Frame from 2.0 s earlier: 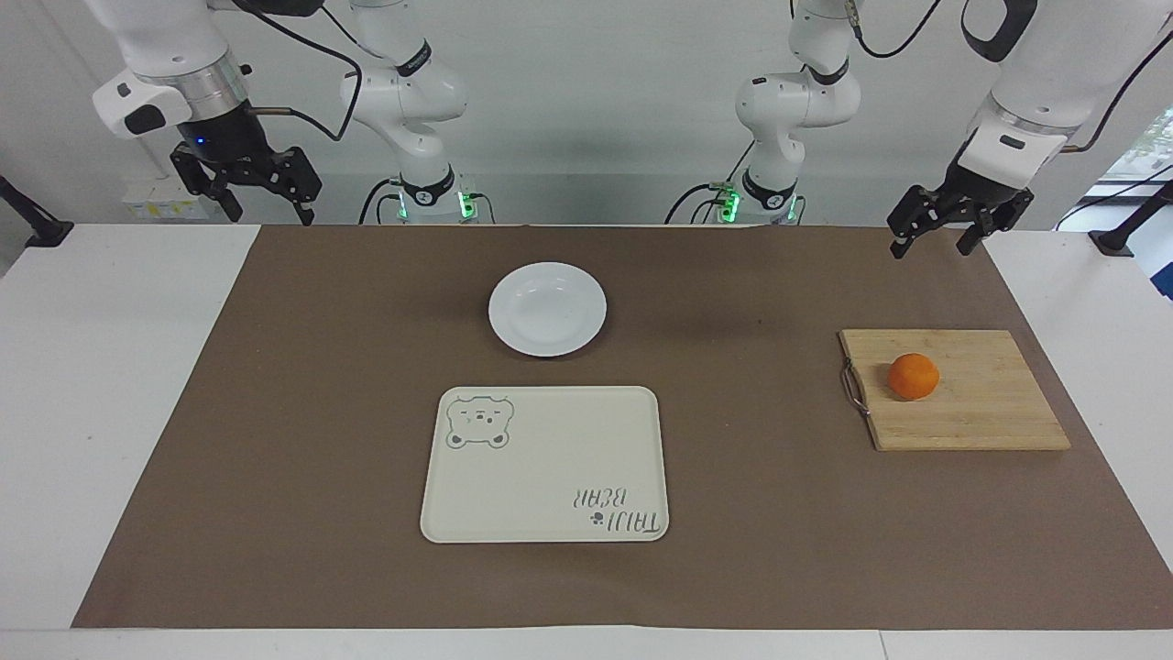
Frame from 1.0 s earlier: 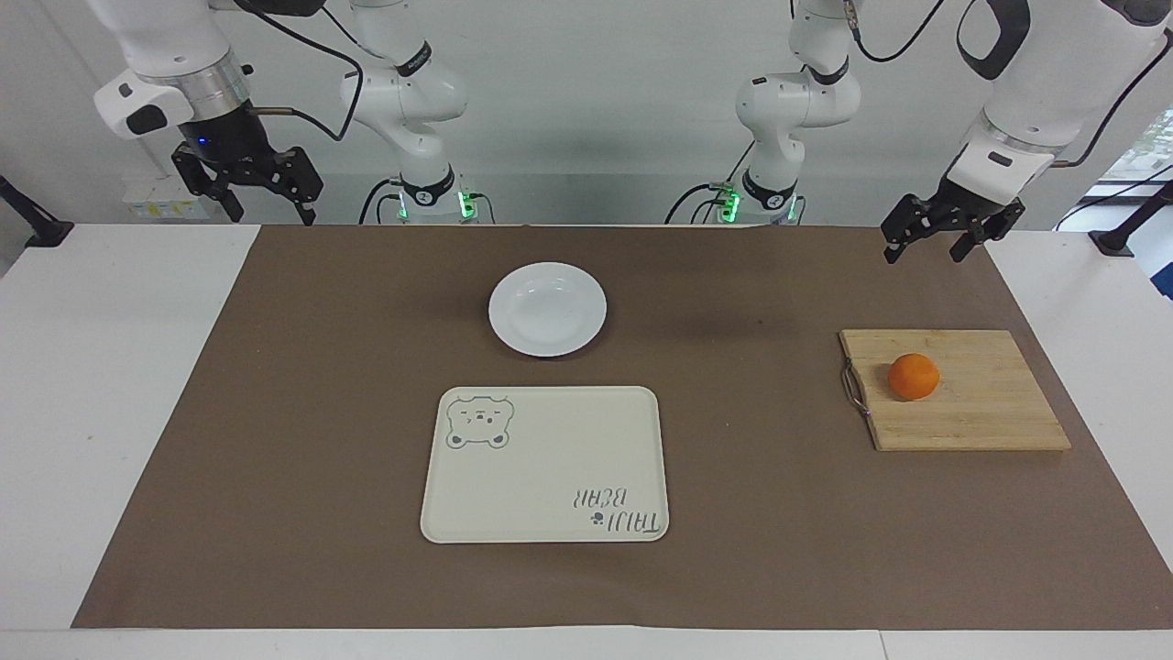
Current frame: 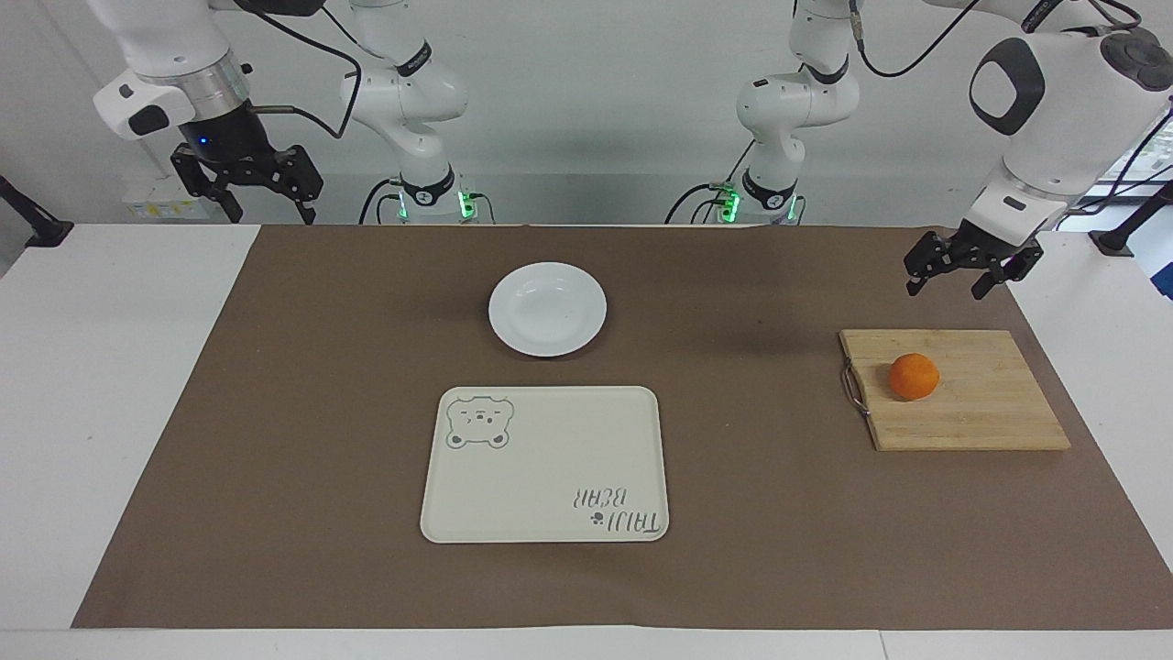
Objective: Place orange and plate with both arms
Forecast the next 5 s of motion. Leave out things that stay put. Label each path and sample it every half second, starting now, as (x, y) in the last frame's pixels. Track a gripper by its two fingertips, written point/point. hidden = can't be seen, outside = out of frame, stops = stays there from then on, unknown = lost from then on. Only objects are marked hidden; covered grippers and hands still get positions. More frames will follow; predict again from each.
orange: (913, 376) (913, 376) (913, 376) (916, 376) (921, 376) (950, 363) (967, 297) (885, 292) (730, 288) (633, 298) (583, 302)
robot's left gripper: (913, 316)/(971, 319) (909, 349)/(963, 353) (889, 373)/(939, 377) (893, 383)/(932, 387) (902, 382)/(942, 386) (934, 346)/(978, 350) (919, 296)/(965, 298) (810, 296)/(856, 296) (697, 295)/(740, 294) (603, 306)/(643, 304) (559, 311)/(595, 309)

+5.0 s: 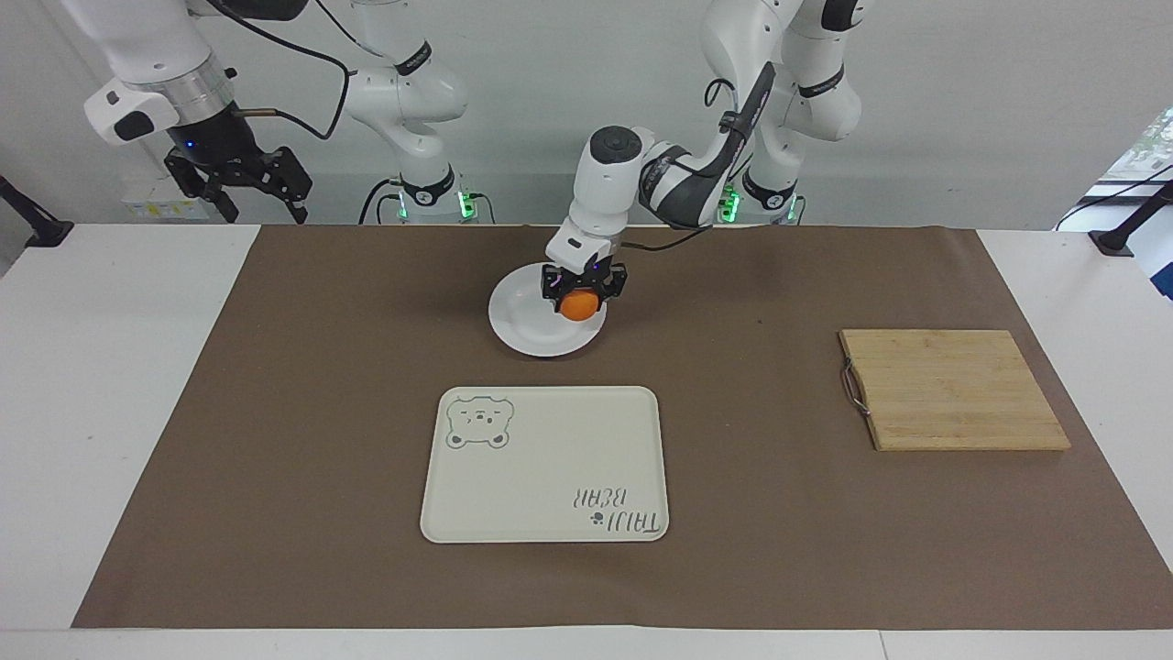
orange: (579, 302) (549, 306) stops
robot's left gripper: (556, 310)/(592, 308) (524, 314)/(566, 312) (565, 302)/(612, 296) (683, 340)/(734, 334) (798, 336)/(853, 332) (821, 325)/(876, 321) (899, 282)/(958, 283) (900, 245)/(960, 246) stops
robot's right gripper: (235, 217)/(300, 219) (237, 216)/(301, 218) (263, 222)/(322, 219) (330, 248)/(375, 237) (381, 282)/(417, 260) (432, 298)/(464, 275) (457, 304)/(482, 277) (473, 313)/(493, 287) (487, 311)/(507, 287) (492, 311)/(511, 287) (503, 306)/(510, 298)

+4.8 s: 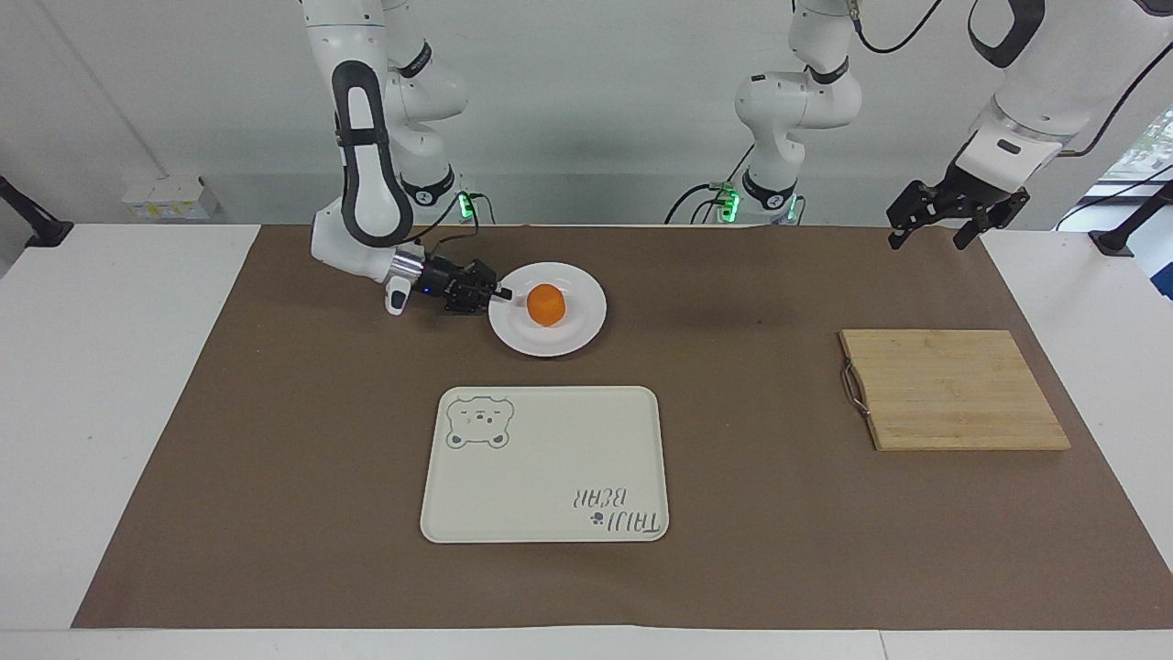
orange: (546, 304) (549, 300) (557, 303) (558, 307) (554, 318) (552, 328) (549, 366) (565, 433) (573, 458) (566, 453) (561, 449)
white plate: (548, 308) (549, 307) (554, 308) (557, 312) (554, 324) (552, 335) (550, 373) (563, 438) (569, 461) (563, 456) (559, 453)
robot's right gripper: (501, 308)/(511, 295) (505, 304)/(506, 303) (509, 306)/(510, 305) (513, 305)/(514, 304) (509, 316)/(510, 315) (502, 338)/(502, 337) (500, 388)/(500, 387) (503, 438)/(504, 438) (518, 437)/(519, 436) (513, 433)/(514, 432) (490, 433)/(507, 427)

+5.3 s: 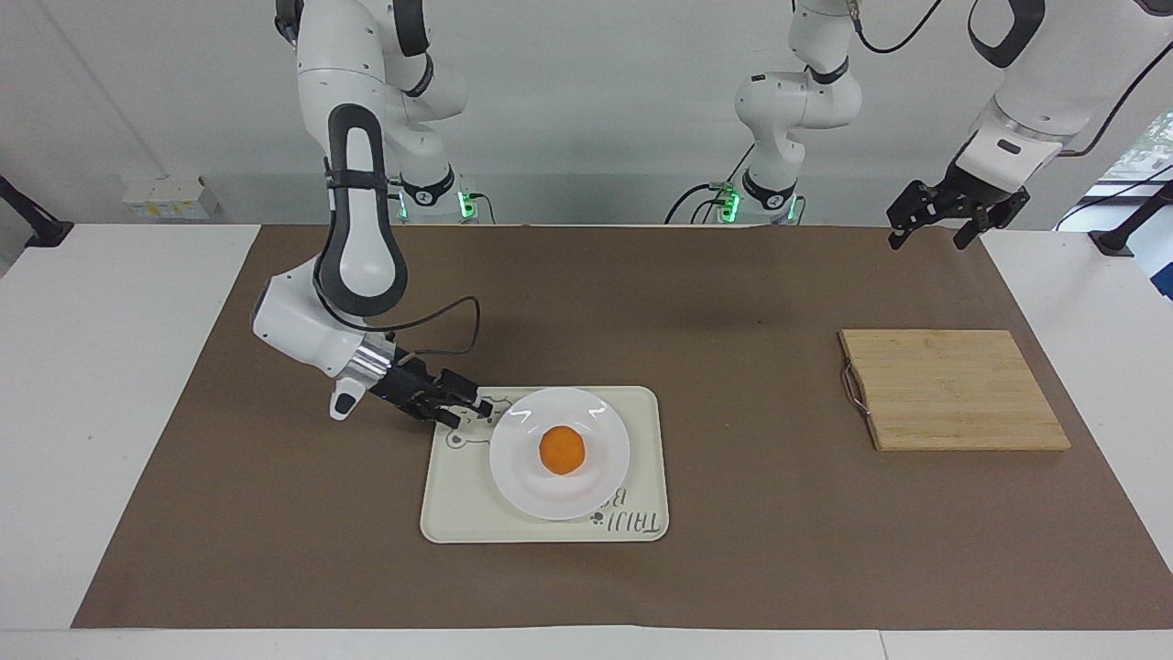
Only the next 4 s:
robot's right gripper: (461, 424)/(490, 413) (397, 399)/(442, 394) (326, 363)/(380, 360) (275, 305)/(336, 305) (253, 245)/(318, 245) (239, 213)/(307, 216) (254, 217)/(320, 220) stops

